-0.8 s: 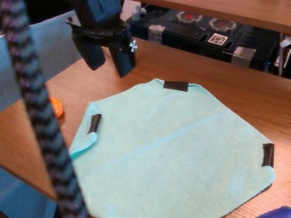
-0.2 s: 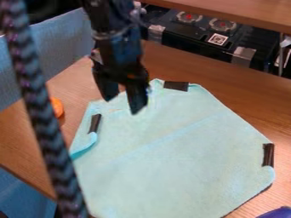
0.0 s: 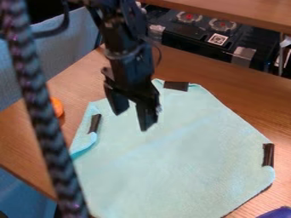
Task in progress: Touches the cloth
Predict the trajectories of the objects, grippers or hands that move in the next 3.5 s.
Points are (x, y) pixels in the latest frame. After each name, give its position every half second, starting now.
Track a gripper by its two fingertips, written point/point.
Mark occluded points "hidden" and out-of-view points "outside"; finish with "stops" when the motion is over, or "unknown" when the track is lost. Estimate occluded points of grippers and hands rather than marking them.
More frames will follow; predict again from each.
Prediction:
light teal cloth with black tape: (169, 156) (169, 156) (169, 156) (180, 145) (188, 139) (192, 140) (196, 140) (200, 141)
black robot gripper: (120, 113)/(145, 129) (131, 133)/(155, 155) (136, 144)/(157, 167) (149, 139)/(177, 151) (158, 134)/(190, 140) (161, 132)/(194, 136) (164, 130)/(198, 132) (166, 128)/(201, 129)

